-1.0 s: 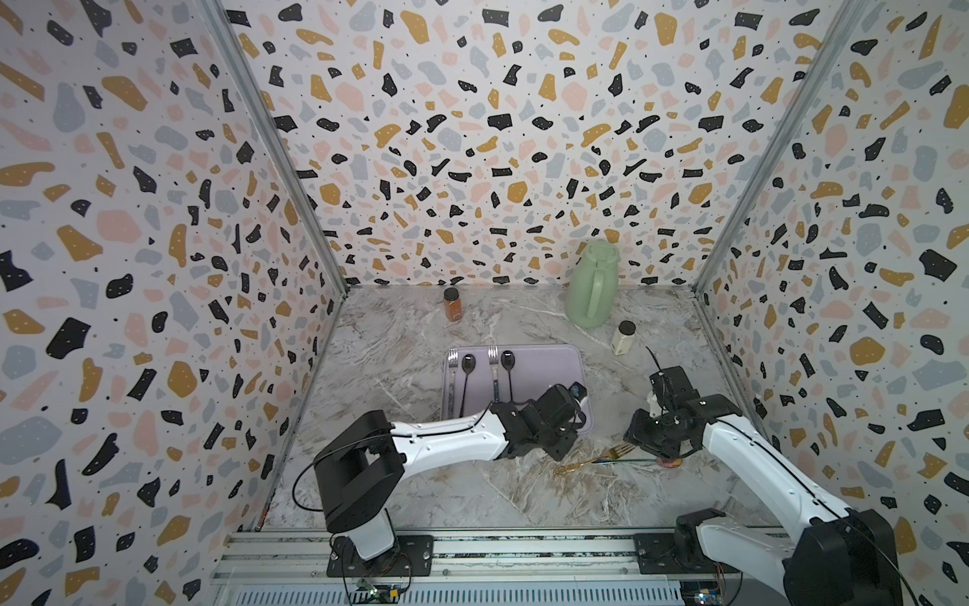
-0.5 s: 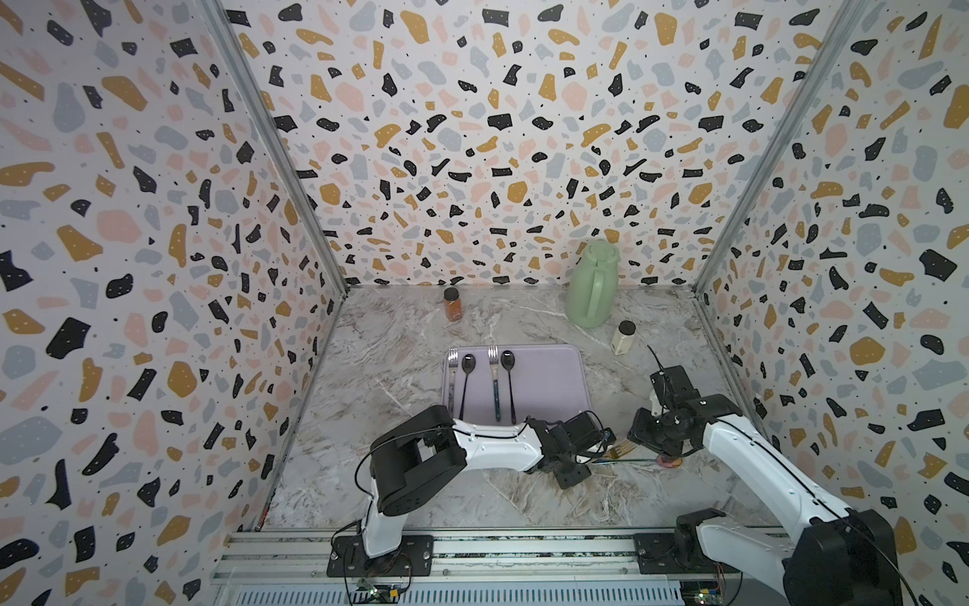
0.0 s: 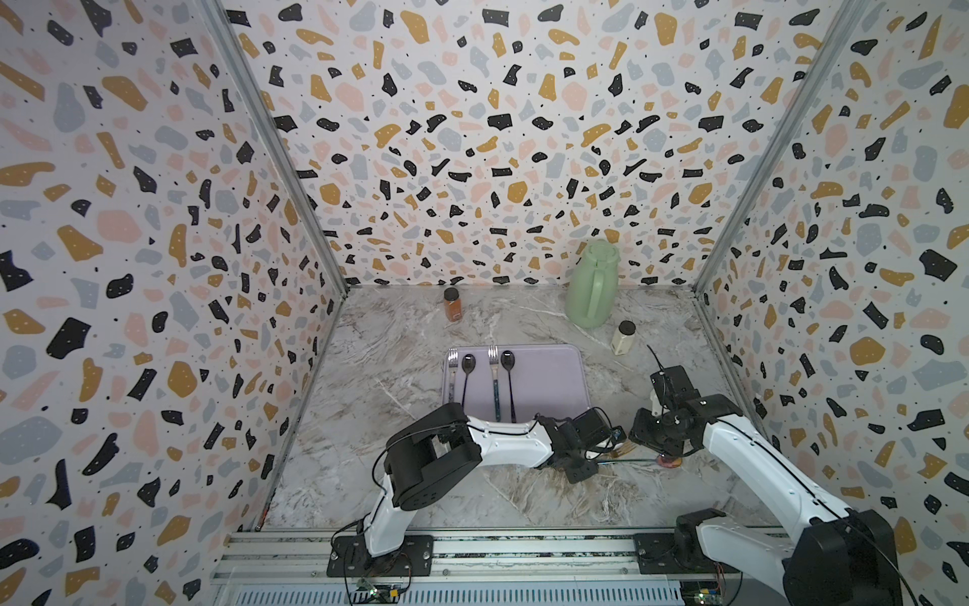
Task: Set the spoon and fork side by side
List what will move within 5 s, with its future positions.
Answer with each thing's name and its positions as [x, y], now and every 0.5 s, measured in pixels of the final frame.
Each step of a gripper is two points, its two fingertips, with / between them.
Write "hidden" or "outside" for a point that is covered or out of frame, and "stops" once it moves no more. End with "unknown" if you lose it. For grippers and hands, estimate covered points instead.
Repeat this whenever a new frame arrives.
gold fork: [595, 458] [591, 449] [557, 389] [536, 386] stops
iridescent spoon with blue handle: [637, 461] [637, 461] [637, 461] [637, 461] [637, 461] [636, 460] [636, 454] [636, 451] [622, 436] [598, 411] [574, 386]
robot's left gripper: [587, 460]/[589, 466] [588, 458]/[588, 459] [558, 392]/[559, 393] [539, 388]/[540, 388] [538, 393]/[541, 393] [536, 369]/[548, 369] [520, 374]/[532, 375] [505, 379]/[518, 380] [505, 378]/[518, 379] [489, 373]/[502, 374] [472, 382]/[487, 384]
robot's right gripper: [630, 436]/[647, 443] [632, 435]/[649, 443] [634, 433]/[651, 441] [629, 445]/[647, 454] [626, 457]/[649, 468] [627, 456]/[648, 467] [638, 450]/[647, 454] [631, 441]/[644, 445] [638, 447]/[640, 447] [615, 391]/[616, 391] [572, 372]/[573, 372]

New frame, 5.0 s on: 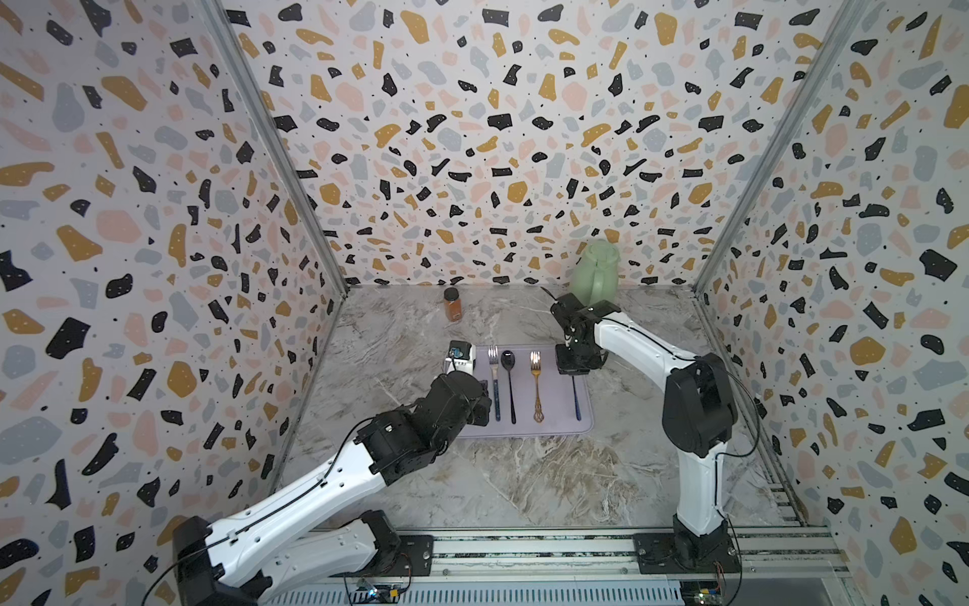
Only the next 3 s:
iridescent spoon with blue handle: [574, 386] [564, 387] [556, 389] stops
robot's left gripper: [472, 382]/[487, 384] [469, 382]/[484, 384] [470, 384]/[486, 386] [454, 361]/[476, 362] [425, 350]/[465, 353] [387, 361]/[427, 361] [382, 386]/[420, 386]
robot's right gripper: [572, 372]/[573, 372] [562, 380]/[563, 379] [550, 381]/[557, 381] [559, 373]/[577, 372] [596, 367]/[629, 362] [638, 377]/[678, 376] [645, 374]/[683, 376]

